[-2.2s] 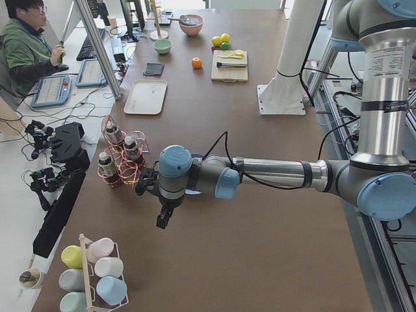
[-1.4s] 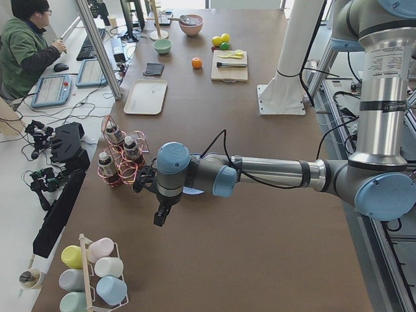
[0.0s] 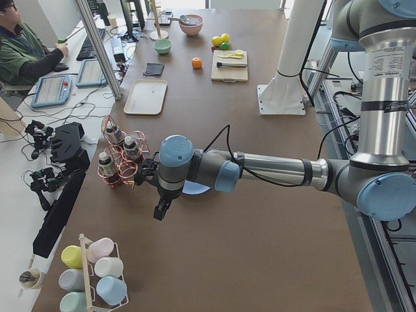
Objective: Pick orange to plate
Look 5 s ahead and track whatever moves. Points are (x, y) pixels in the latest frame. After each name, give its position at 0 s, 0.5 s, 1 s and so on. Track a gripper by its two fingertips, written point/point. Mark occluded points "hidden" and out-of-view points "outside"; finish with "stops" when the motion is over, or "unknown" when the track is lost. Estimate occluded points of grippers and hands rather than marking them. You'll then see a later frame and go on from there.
robot's left gripper: (161, 216)/(173, 195) (162, 217)/(173, 196) (164, 212)/(175, 191) (163, 209)/(175, 187) (164, 209)/(176, 187) (166, 210)/(176, 188) (173, 202)/(180, 182) (179, 198)/(185, 181) (182, 197)/(189, 181) (185, 198)/(190, 184) (186, 188)/(187, 186)
robot's right gripper: outside outside outside outside outside (201, 1)/outside (197, 5)/(197, 1) (194, 13)/(196, 10) (194, 19)/(195, 15) stops

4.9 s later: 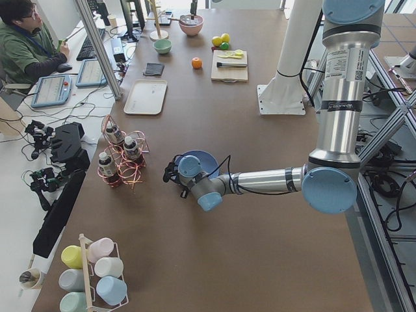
blue plate: (196, 169) (188, 150) (186, 125) (190, 104) (194, 95) (198, 91) (202, 89) (202, 92) stops
robot's left gripper: (187, 189)/(187, 187) (178, 173)/(179, 171) (173, 140)/(174, 139) (186, 115)/(186, 114) (196, 106)/(195, 105) (201, 103)/(201, 102) (205, 103)/(205, 102) (206, 106)/(203, 98) (198, 109)/(196, 95) (182, 117)/(184, 102) (171, 123)/(175, 108)
robot's right gripper: (192, 20)/(194, 17) (191, 21)/(192, 17) (190, 26)/(191, 22) (187, 34)/(190, 29) (186, 43)/(189, 38) (186, 46)/(189, 41) (187, 48)/(190, 42) (188, 50)/(191, 45) (192, 58)/(194, 52) (193, 64)/(194, 57) (194, 65)/(196, 58)

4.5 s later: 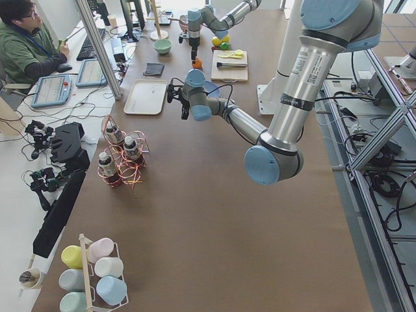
orange: (197, 63) (197, 63) (198, 66) (201, 72) (203, 78) (205, 84) (203, 90) stops
robot's left gripper: (182, 117)/(184, 102) (171, 123)/(175, 108) (164, 127)/(169, 111) (155, 148)/(165, 132) (153, 181)/(166, 164) (158, 207)/(171, 188) (159, 212)/(172, 192) (158, 212)/(171, 193) (160, 217)/(174, 197) (168, 237)/(182, 215) (170, 223)/(179, 200)
robot's right gripper: (193, 64)/(194, 57) (194, 65)/(196, 58) (196, 65)/(197, 60) (199, 64)/(200, 58) (205, 78)/(205, 72) (203, 89)/(203, 82) (200, 96)/(201, 89) (199, 97)/(200, 88) (200, 85)/(202, 76) (200, 55)/(201, 46) (194, 24)/(194, 17)

